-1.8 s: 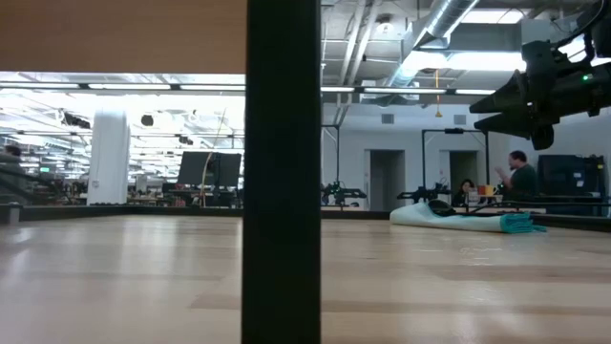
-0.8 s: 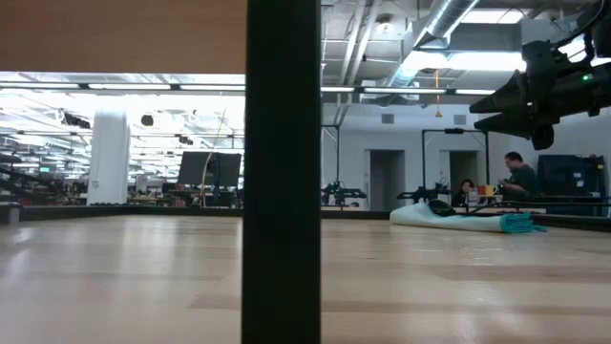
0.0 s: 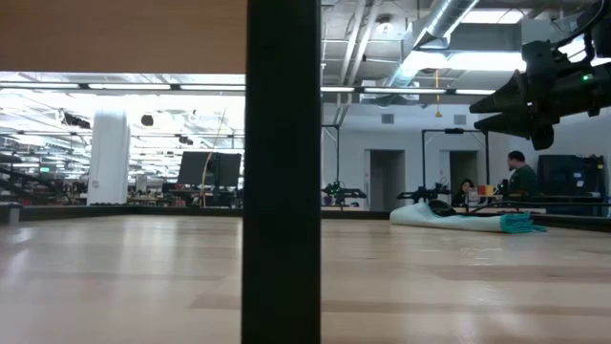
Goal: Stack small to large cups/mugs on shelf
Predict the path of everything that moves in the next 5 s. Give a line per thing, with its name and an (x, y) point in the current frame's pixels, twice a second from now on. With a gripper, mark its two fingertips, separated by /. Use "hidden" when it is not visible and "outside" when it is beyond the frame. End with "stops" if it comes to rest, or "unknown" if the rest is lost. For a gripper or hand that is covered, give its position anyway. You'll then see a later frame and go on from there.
robot's left gripper: outside outside outside outside outside outside outside outside (151, 20)/(151, 20) (181, 42)/(181, 42) (189, 59)/(189, 59)
robot's right gripper: (469, 110)/(474, 126) (469, 110)/(474, 127) (469, 110)/(474, 127) (469, 110)/(474, 127) (469, 110)/(474, 127) (469, 110)/(474, 127) (468, 103)/(473, 122) (470, 93)/(478, 109) (478, 87)/(490, 103) (479, 94)/(492, 108) (477, 103)/(480, 106)

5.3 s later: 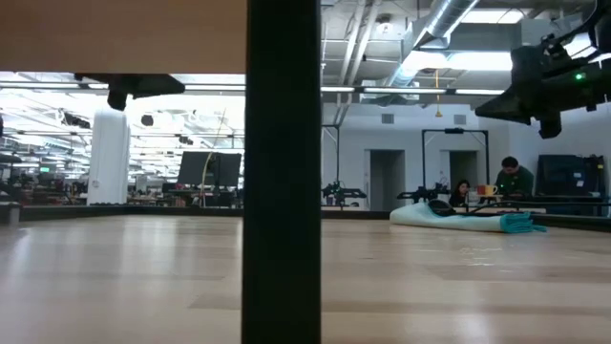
robot's left gripper: (188, 85)/(188, 85) (173, 91)/(173, 91) (167, 106)/(167, 106) stops

